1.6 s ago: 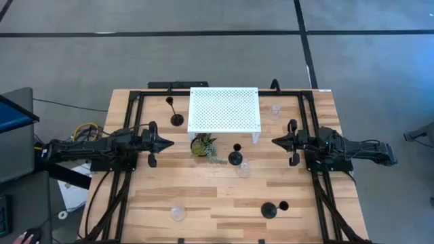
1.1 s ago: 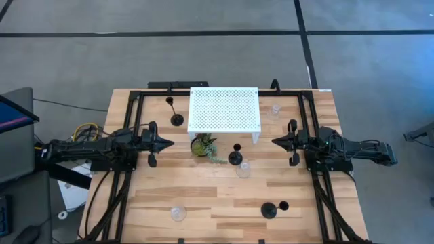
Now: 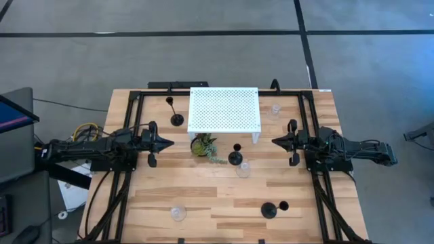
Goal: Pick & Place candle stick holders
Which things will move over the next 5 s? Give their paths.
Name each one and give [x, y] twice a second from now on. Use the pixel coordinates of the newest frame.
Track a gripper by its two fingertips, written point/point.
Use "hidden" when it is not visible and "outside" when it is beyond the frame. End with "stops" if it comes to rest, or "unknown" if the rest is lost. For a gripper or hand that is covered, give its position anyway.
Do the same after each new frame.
robot's right gripper: [272, 140]/[272, 140] [272, 140]/[272, 140] [272, 140]/[272, 140] [272, 140]/[272, 140] [272, 140]/[272, 140] [272, 140]/[272, 140] [272, 140]/[272, 140] [274, 138]/[274, 138] [271, 138]/[271, 138] [263, 140]/[263, 140] [257, 145]/[257, 145]

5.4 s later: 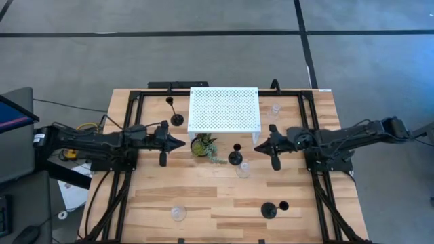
robot's right gripper: [254, 150]/[254, 150] [247, 153]/[247, 153] [240, 157]/[240, 152] [246, 154]/[246, 152] [247, 146]/[247, 146] [245, 140]/[245, 140] [247, 135]/[247, 135] [249, 131]/[249, 131] [245, 149]/[245, 149] [242, 157]/[242, 157] [237, 159]/[237, 159]

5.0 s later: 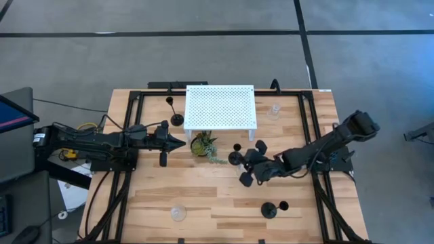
black candlestick holder: [236, 155] [236, 155] [236, 155] [236, 153] [238, 139] [240, 126] [241, 111] [241, 96] [241, 83] stops
robot's right gripper: [237, 159]/[237, 159] [234, 159]/[237, 153] [233, 152]/[237, 147] [235, 153]/[235, 153] [231, 152]/[231, 152] [239, 128]/[239, 128] [244, 96]/[244, 96] [245, 82]/[245, 82] [240, 78]/[240, 78] stops

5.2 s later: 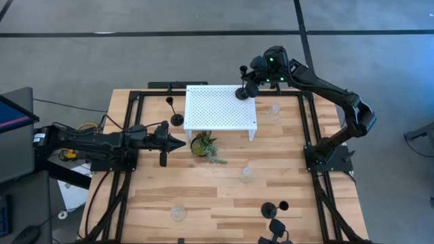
robot's right gripper: [242, 78]/[242, 78] [240, 80]/[242, 77] [248, 83]/[252, 76] [268, 97]/[271, 92] [276, 115]/[276, 115] [276, 131]/[276, 131] [276, 134]/[276, 134] [267, 129]/[267, 129] [263, 132]/[263, 132] [263, 132]/[263, 132] [269, 129]/[269, 129]

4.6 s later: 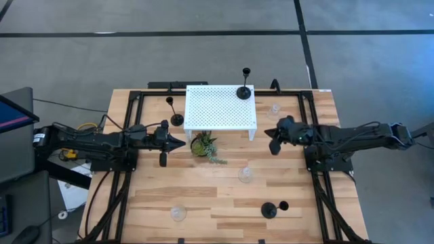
clear glass candlestick holder: [274, 113] [274, 113] [274, 113] [274, 113] [274, 113] [274, 113] [274, 113] [274, 113] [273, 112] [273, 109] [265, 108]
robot's right gripper: [264, 131]/[264, 131] [271, 129]/[271, 129] [271, 131]/[273, 130] [267, 122]/[277, 119] [265, 116]/[278, 113] [264, 110]/[277, 109] [265, 109]/[277, 108] [267, 108]/[274, 108] [269, 111]/[273, 110] [272, 108]/[277, 106] [264, 103]/[268, 100]

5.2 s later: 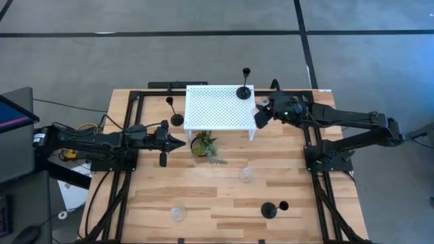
clear glass candlestick holder: [259, 108] [247, 110] [244, 110] stops
robot's right gripper: [256, 105]/[260, 102] [242, 107]/[246, 104] [239, 106]/[243, 103] [240, 105]/[244, 102] [237, 106]/[241, 103] [237, 106]/[241, 103] [235, 110]/[244, 102] [237, 110]/[246, 99] [249, 117]/[254, 109] [267, 115]/[268, 115] [272, 122]/[272, 122]

